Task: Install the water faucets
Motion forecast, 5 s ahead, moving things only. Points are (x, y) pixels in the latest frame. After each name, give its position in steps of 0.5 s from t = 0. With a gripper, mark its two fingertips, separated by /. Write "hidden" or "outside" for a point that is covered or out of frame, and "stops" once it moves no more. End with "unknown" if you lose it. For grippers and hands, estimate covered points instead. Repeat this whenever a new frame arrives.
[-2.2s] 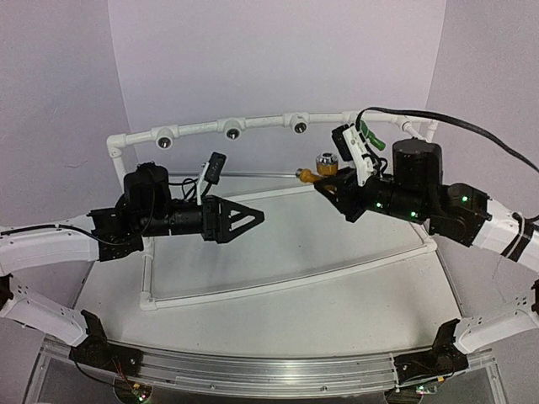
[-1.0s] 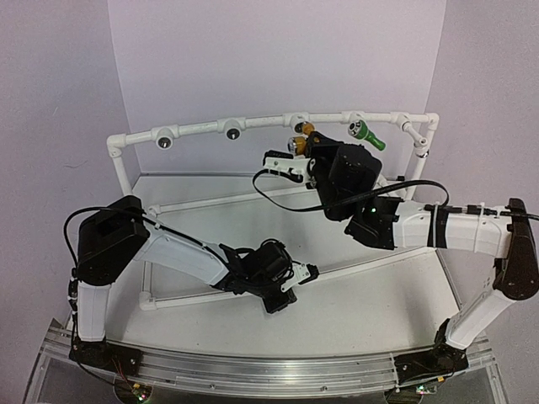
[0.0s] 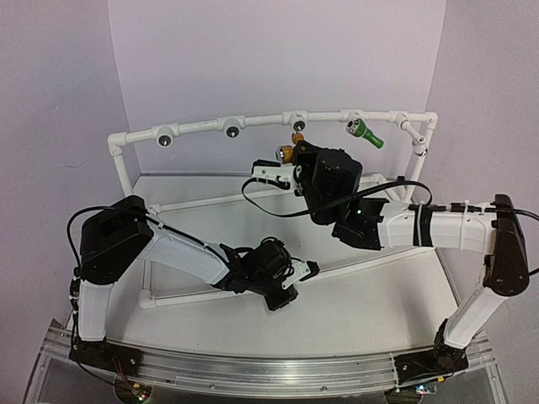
orange faucet: (295, 151) (300, 150) (304, 148) (306, 146) (301, 144) (294, 142) (297, 138) (297, 135) (299, 133) (301, 132) (303, 130)
left gripper: (294, 293)/(273, 306) (296, 289)/(280, 298) (298, 285)/(287, 291) (300, 283)/(292, 286) (301, 284)/(292, 287) stops
right gripper: (296, 158)/(302, 142) (302, 157)/(307, 141) (307, 155)/(313, 140) (308, 153)/(315, 139) (304, 151)/(309, 136) (297, 149)/(302, 134) (298, 146)/(305, 132) (298, 143)/(307, 130) (299, 142)/(309, 130) stops

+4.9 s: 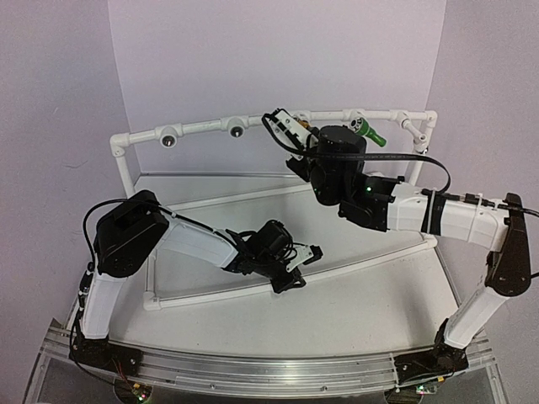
orange faucet: (303, 130) hidden hidden (307, 128) (310, 127) (313, 128) (316, 129) (314, 131) (313, 133) stops
right gripper: (301, 140)/(313, 129) (299, 137)/(313, 129) (298, 135)/(313, 130) (298, 132)/(314, 131) (300, 130)/(314, 133) (303, 127)/(315, 135) (306, 125)/(315, 135) (307, 123)/(311, 137) (308, 124)/(305, 137) (310, 125)/(302, 138) (311, 124)/(301, 139)

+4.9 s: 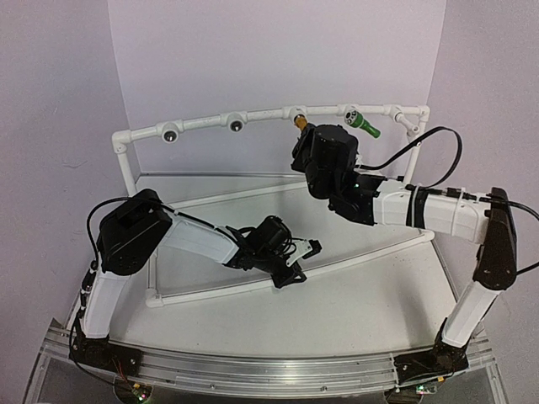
orange faucet: (312, 135) (316, 143) (340, 226) (359, 243) (361, 241) (361, 241) (360, 239) (349, 236) (313, 234) (283, 233) (274, 226)
white PVC pipe frame: (273, 200) (274, 203) (274, 204) (275, 204) (274, 210) stops
left gripper: (306, 278)/(297, 282) (307, 279)/(298, 284) (307, 280)/(299, 284) (307, 280)/(299, 284) (307, 293)/(301, 297) (305, 283)/(302, 288) (293, 271)/(290, 277) (279, 252)/(277, 258) (275, 227)/(275, 232) (282, 225)/(281, 230) (272, 229)/(271, 234)
right gripper: (311, 125)/(302, 139) (311, 121)/(300, 141) (314, 114)/(300, 151) (314, 160)/(300, 175) (351, 209)/(346, 229) (353, 228)/(350, 249) (356, 229)/(351, 248) (351, 232)/(349, 243) (314, 242)/(323, 235) (285, 243)/(298, 233) (276, 243)/(283, 232)

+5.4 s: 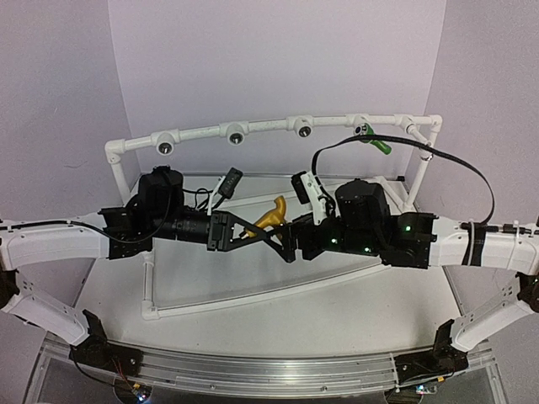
orange faucet: (267, 221) (266, 233) (264, 239) (270, 244) (282, 250) (334, 271) (371, 279) (377, 266) (347, 254) (291, 181) (284, 171)
left gripper: (264, 232)/(264, 237) (257, 240)/(258, 248) (253, 246)/(254, 253) (252, 244)/(252, 252) (251, 239)/(250, 246) (217, 144)/(217, 150) (196, 94)/(196, 100) (197, 123)/(197, 129) (199, 135)/(200, 142) (200, 138)/(200, 145) (185, 118)/(185, 125)
right gripper: (269, 242)/(272, 231) (264, 231)/(273, 219) (254, 235)/(262, 226) (258, 240)/(265, 233) (273, 245)/(279, 239) (327, 266)/(332, 258) (366, 273)/(371, 265) (374, 259)/(380, 253) (337, 248)/(344, 241) (279, 177)/(288, 169) (271, 169)/(280, 160)

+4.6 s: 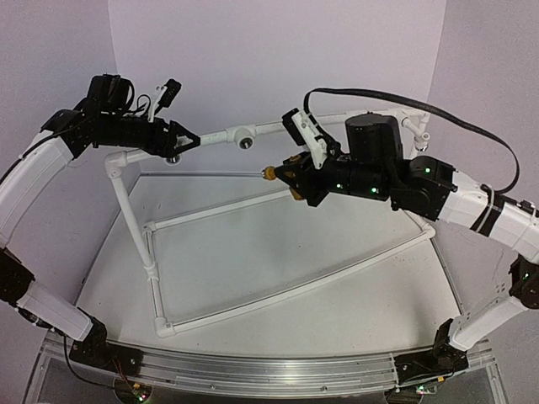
orange faucet: (287, 176) (283, 170) (280, 167) (275, 166) (266, 166) (265, 164) (264, 162) (264, 160) stops
left gripper: (200, 138)/(200, 145) (183, 115)/(183, 122) (183, 153)/(184, 160) (216, 254)/(215, 263) (256, 312)/(255, 326) (257, 312)/(255, 323) (259, 312)/(255, 320) stops
right gripper: (275, 173)/(284, 164) (270, 168)/(280, 159) (267, 166)/(277, 156) (265, 168)/(273, 156) (259, 170)/(263, 157) (258, 170)/(261, 155) (257, 169)/(258, 154) (256, 169)/(256, 153) (255, 165)/(258, 150) (252, 162)/(259, 148) (252, 161)/(259, 147)

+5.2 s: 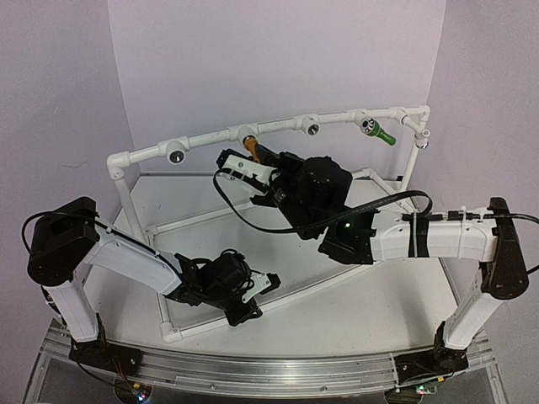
right gripper: (252, 161)/(259, 146) (252, 159)/(261, 146) (252, 158)/(263, 147) (251, 156)/(264, 147) (250, 153)/(264, 147) (250, 152)/(265, 147) (250, 151)/(266, 148) (250, 150)/(266, 148) stops

